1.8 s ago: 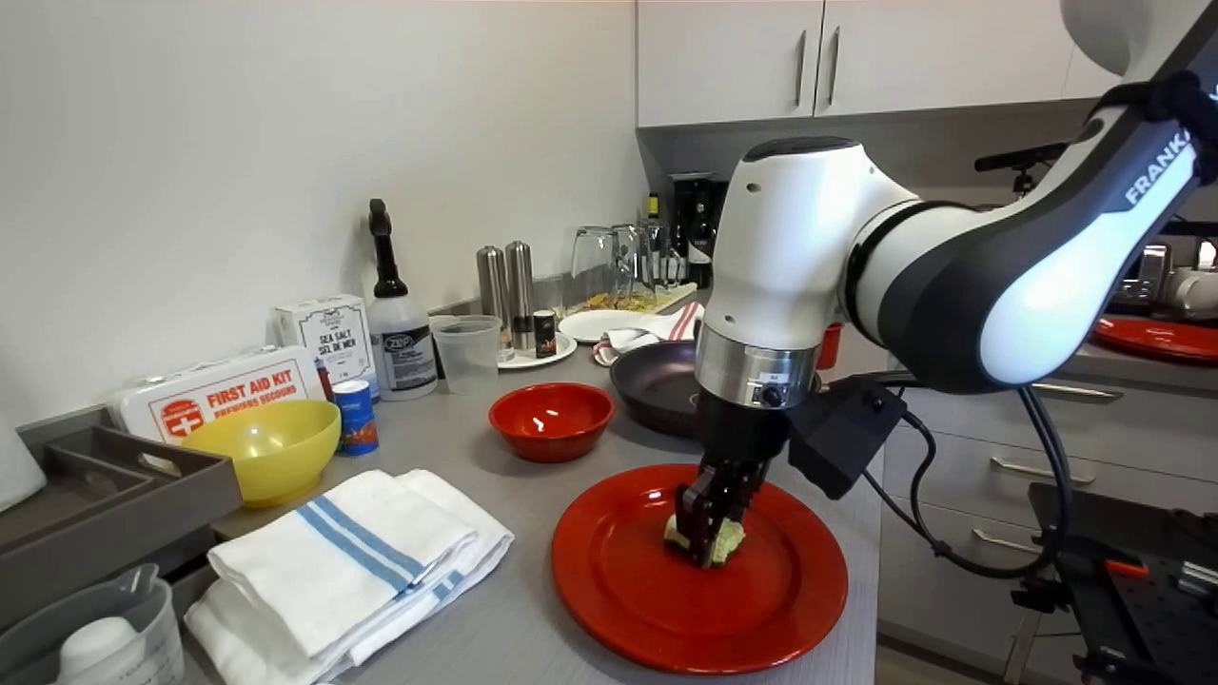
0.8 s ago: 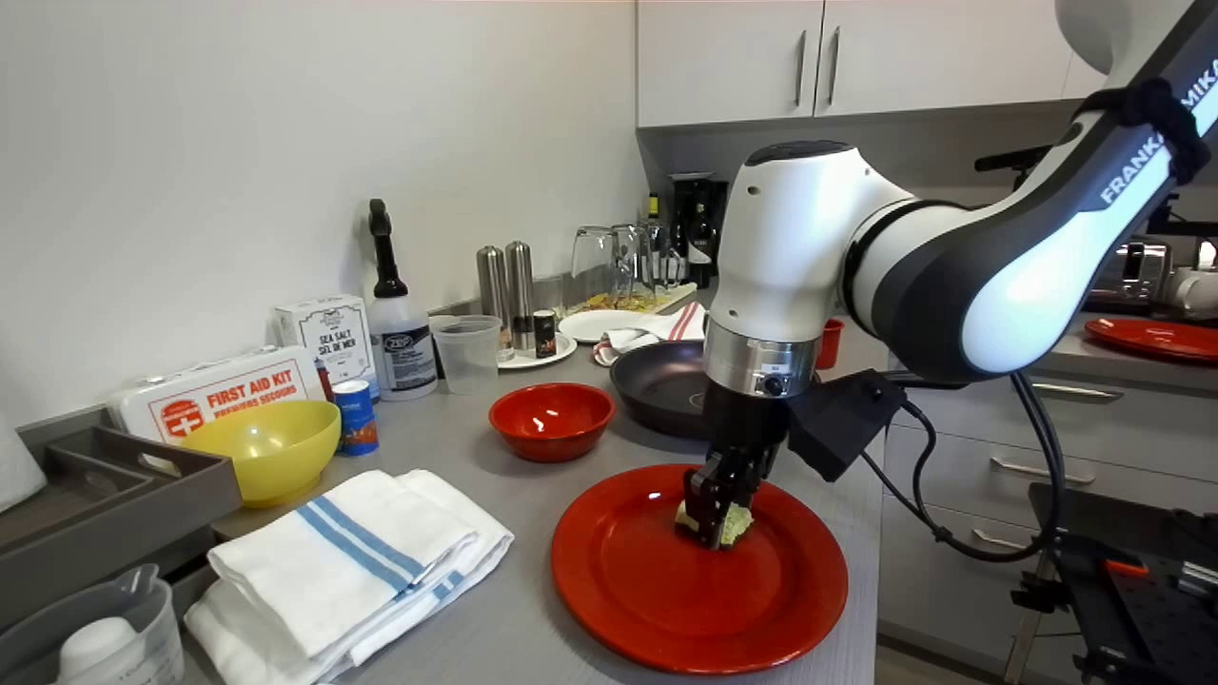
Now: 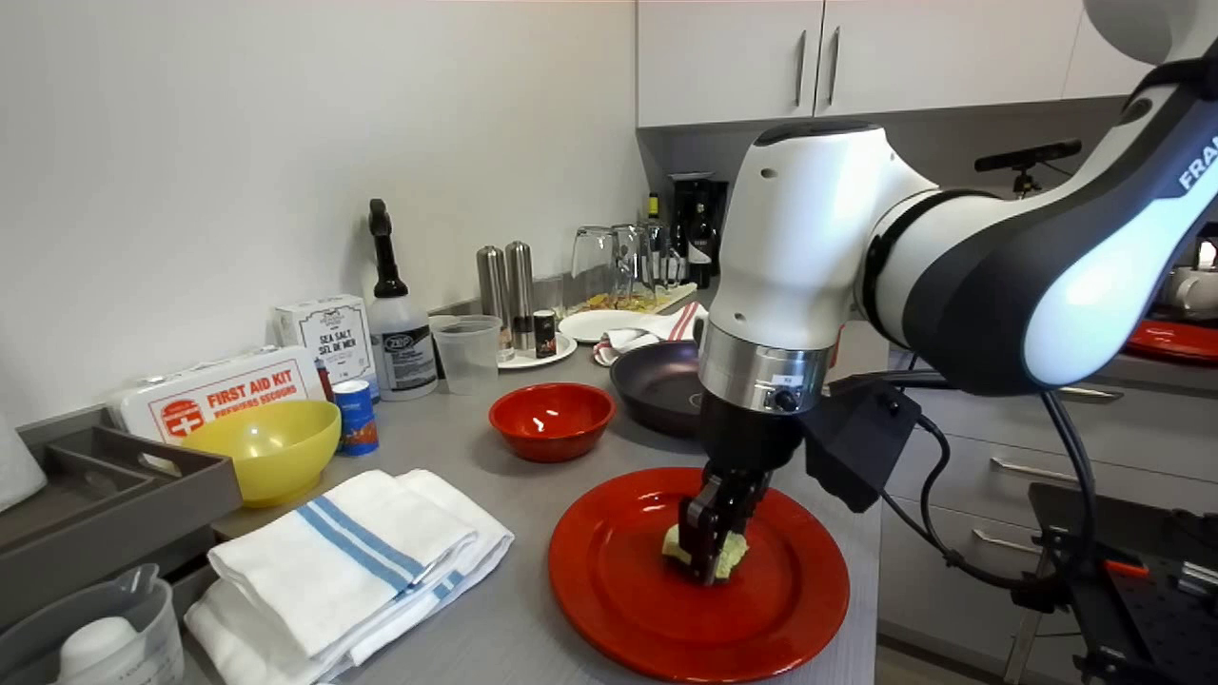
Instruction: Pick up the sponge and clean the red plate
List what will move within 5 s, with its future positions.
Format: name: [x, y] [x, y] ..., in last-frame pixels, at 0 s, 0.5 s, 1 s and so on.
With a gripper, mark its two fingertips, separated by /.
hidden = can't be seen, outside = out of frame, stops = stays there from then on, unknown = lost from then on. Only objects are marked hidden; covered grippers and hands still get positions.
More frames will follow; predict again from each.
yellow-green sponge: [704, 552] [701, 559] [728, 568] [752, 563] [762, 554] [765, 553] [762, 542] [753, 515] [750, 508] [751, 518] [753, 528]
gripper: [725, 546]/[700, 577] [720, 555]/[695, 588] [748, 561]/[725, 596] [773, 557]/[750, 591] [781, 552]/[759, 583] [784, 553]/[762, 583] [781, 544]/[759, 573] [769, 513]/[748, 540] [765, 505]/[745, 532] [774, 511]/[754, 539] [780, 521]/[761, 552]

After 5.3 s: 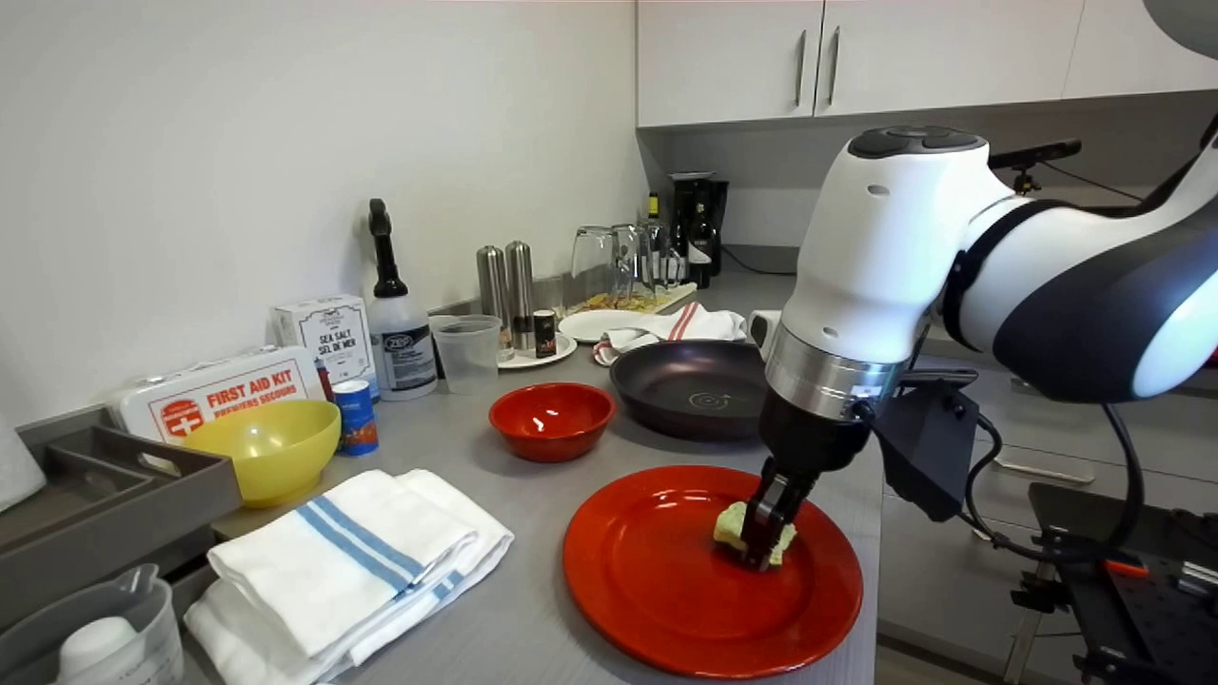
yellow-green sponge: [754, 535] [736, 535] [726, 548] [719, 568] [725, 571] [735, 569] [746, 566] [758, 558] [758, 541] [744, 509] [723, 507]
gripper: [772, 531]/[752, 563] [753, 532]/[732, 562] [743, 541]/[722, 573] [738, 566]/[716, 603] [741, 565]/[720, 603] [751, 566]/[729, 602] [766, 561]/[744, 597] [781, 559]/[759, 593] [776, 538]/[754, 568] [765, 507]/[742, 532] [741, 506]/[717, 531]

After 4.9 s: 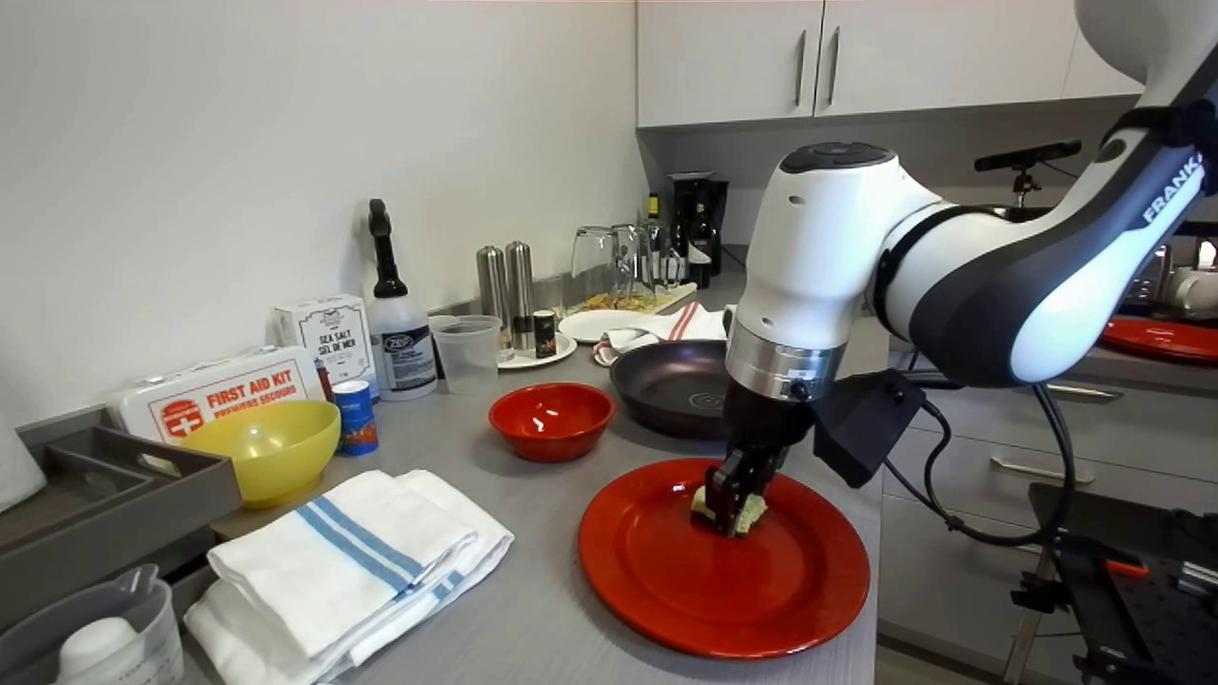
yellow-green sponge: [729, 506] [683, 511] [660, 531] [643, 556] [639, 577] [639, 605] [664, 597] [710, 585] [725, 571] [738, 557] [716, 540]
large red plate: [723, 558] [723, 558] [716, 565] [707, 574] [706, 575] [694, 582] stops
gripper: [747, 506]/[723, 531] [702, 509]/[676, 534] [670, 525]/[642, 553] [663, 550]/[634, 581] [662, 569]/[632, 604] [662, 598]/[632, 640] [685, 592]/[656, 631] [732, 582]/[705, 617] [762, 570]/[736, 602] [768, 558]/[742, 588] [740, 536]/[714, 564]

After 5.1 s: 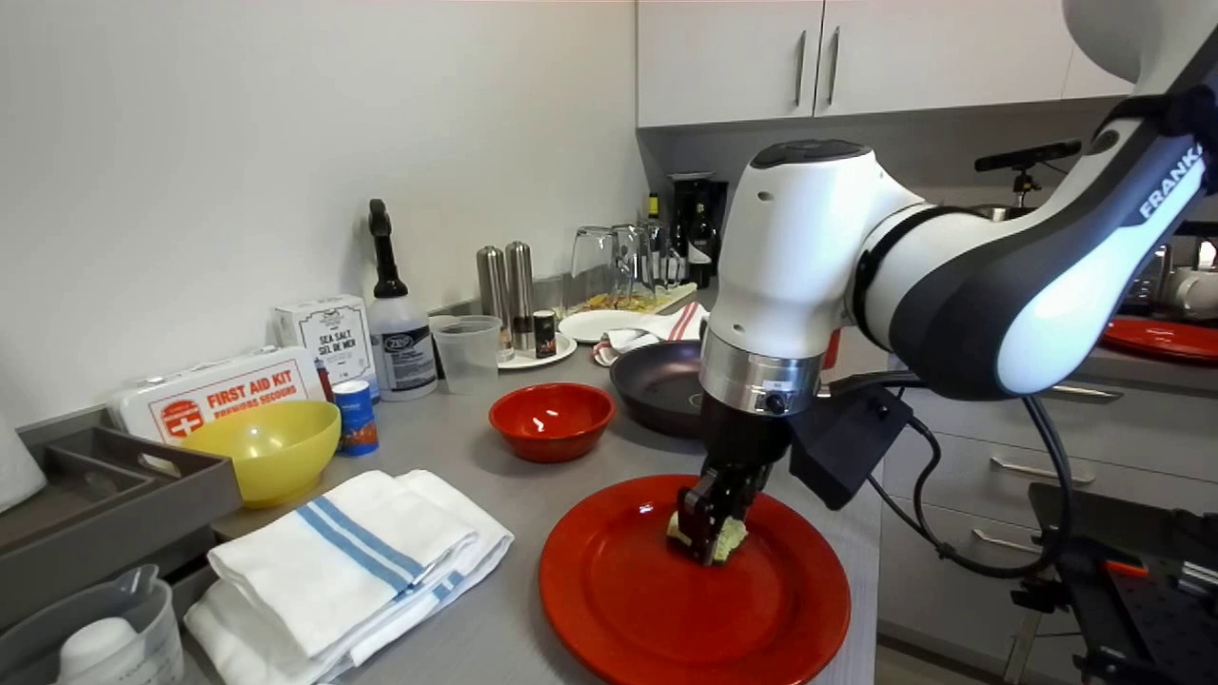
yellow-green sponge: [706, 535] [663, 540] [658, 554] [663, 569] [672, 584] [698, 605] [741, 622] [758, 617] [738, 576] [719, 534] [722, 556]
gripper: [727, 531]/[700, 558] [684, 535]/[654, 564] [680, 546]/[651, 577] [684, 564]/[654, 598] [692, 575]/[662, 612] [718, 593]/[691, 636] [764, 617]/[741, 665] [780, 612]/[759, 657] [747, 552]/[725, 588] [734, 525]/[711, 560] [752, 592]/[726, 629]

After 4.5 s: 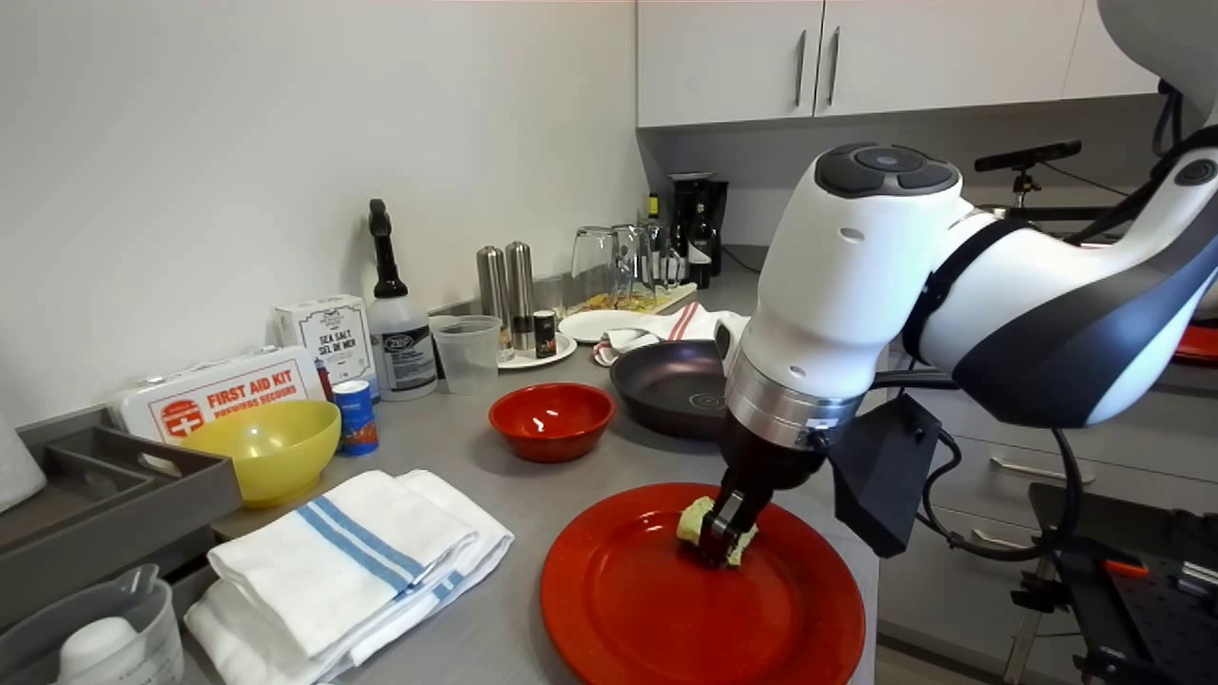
yellow-green sponge: [718, 531] [722, 557] [727, 584] [729, 606] [708, 563] [707, 565] [718, 597] [717, 596] [693, 558] [669, 525] [662, 532]
large red plate: [702, 596] [700, 590] [697, 585] [693, 578] [676, 550] [677, 552] [690, 575] stops
gripper: [734, 527]/[712, 561] [754, 597]/[727, 634] [765, 634]/[737, 671] [751, 602]/[727, 639] [724, 553]/[706, 593] [725, 558]/[706, 599] [739, 594]/[719, 638] [738, 589]/[716, 631] [715, 553]/[690, 587] [690, 521]/[664, 550] [682, 526]/[656, 557]

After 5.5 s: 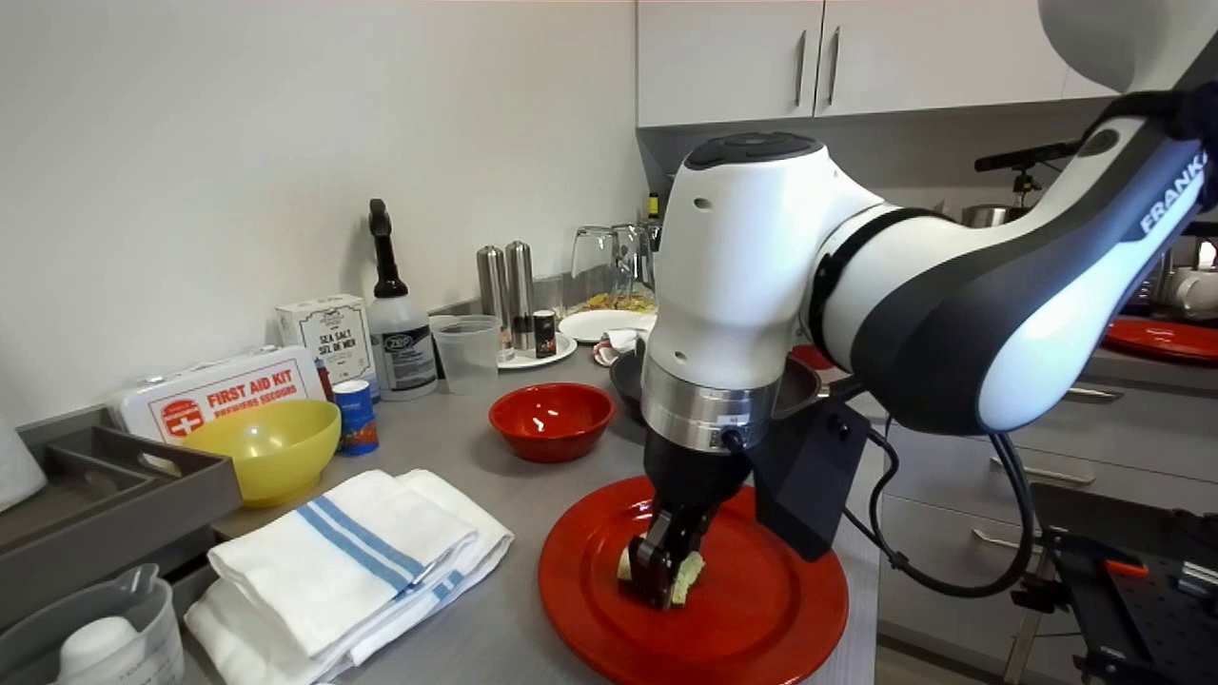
yellow-green sponge: [660, 569] [655, 599] [653, 592] [653, 566] [654, 584] [656, 601] [657, 607] [656, 607] [654, 601] [654, 588] [655, 578]
gripper: [681, 561]/[656, 600] [676, 592]/[651, 637] [674, 585]/[648, 628] [674, 557]/[648, 595] [674, 556]/[648, 593] [677, 589]/[651, 634] [678, 598]/[652, 644] [678, 598]/[652, 644] [675, 591]/[649, 637] [676, 581]/[650, 624] [676, 559]/[650, 597]

